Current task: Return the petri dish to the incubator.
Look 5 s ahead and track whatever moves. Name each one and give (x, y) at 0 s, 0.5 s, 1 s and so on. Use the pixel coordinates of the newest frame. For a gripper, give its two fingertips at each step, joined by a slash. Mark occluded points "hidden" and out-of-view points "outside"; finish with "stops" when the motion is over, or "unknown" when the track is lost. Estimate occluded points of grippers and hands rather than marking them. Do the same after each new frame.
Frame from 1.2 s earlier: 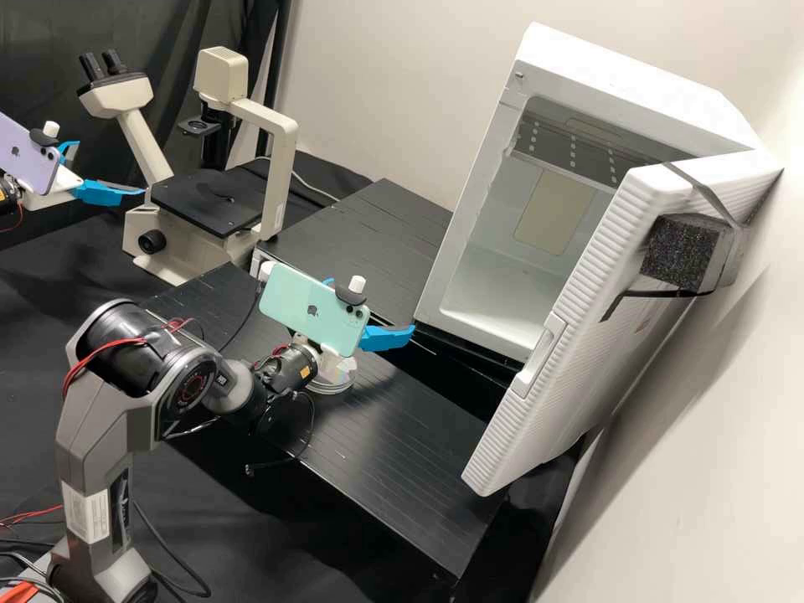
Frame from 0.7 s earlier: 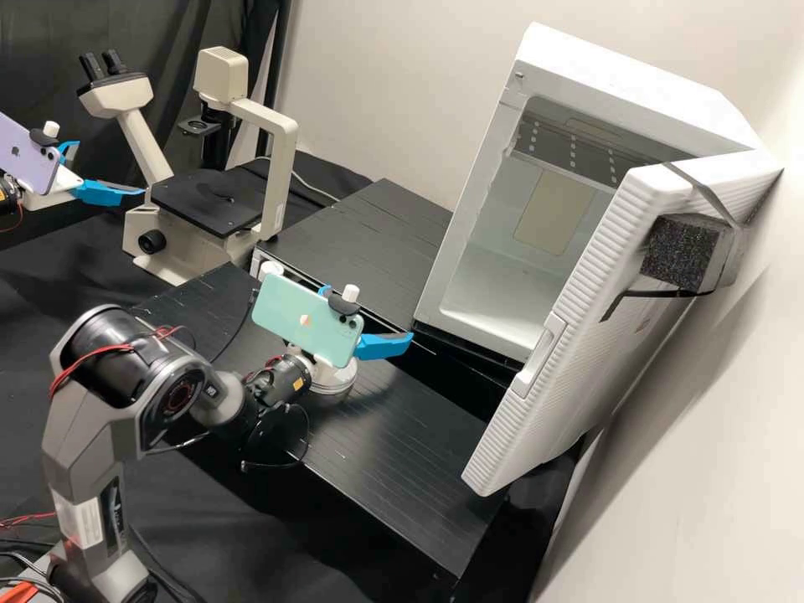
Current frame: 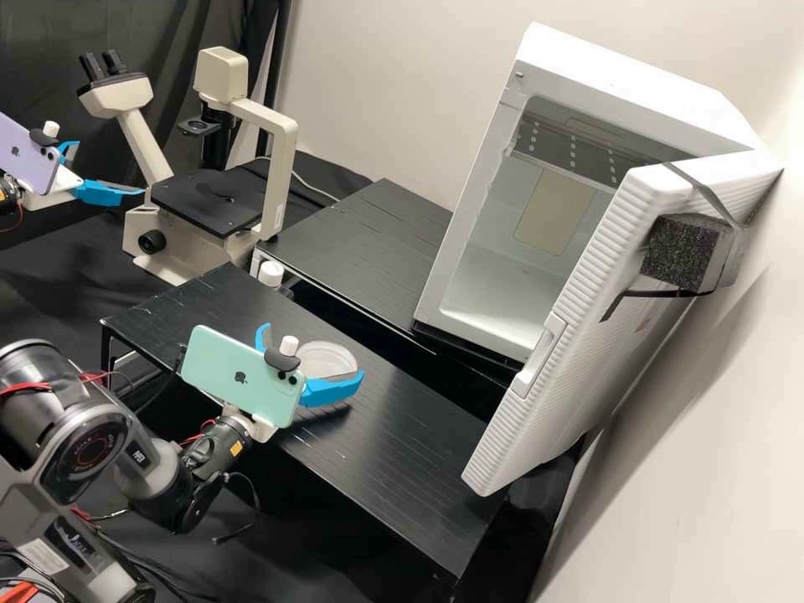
clear petri dish: (327, 367) (327, 367) (327, 367) (327, 367) (321, 362) (319, 360) (338, 360) (426, 346) (512, 328) (521, 322) (530, 315)
robot's right gripper: (360, 379)/(269, 331) (360, 387)/(270, 339) (360, 391)/(271, 347) (347, 379)/(295, 353) (345, 377)/(293, 352) (344, 377)/(292, 351) (357, 381)/(306, 352) (448, 365)/(401, 330) (543, 342)/(500, 303) (564, 320)/(521, 287) (570, 330)/(529, 295)

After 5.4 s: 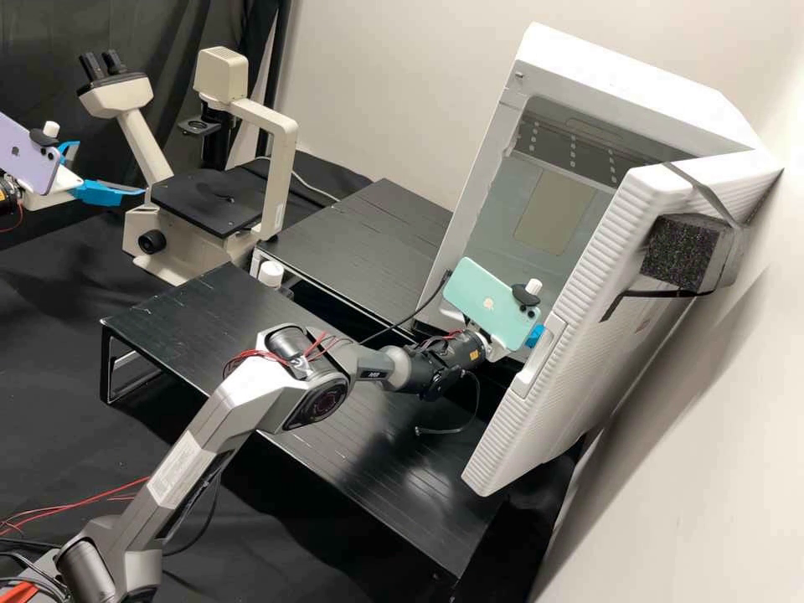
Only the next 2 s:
robot's right gripper: (568, 324)/(527, 290) (573, 334)/(502, 279) (570, 336)/(500, 281) (561, 351)/(489, 288) (545, 371)/(469, 293)

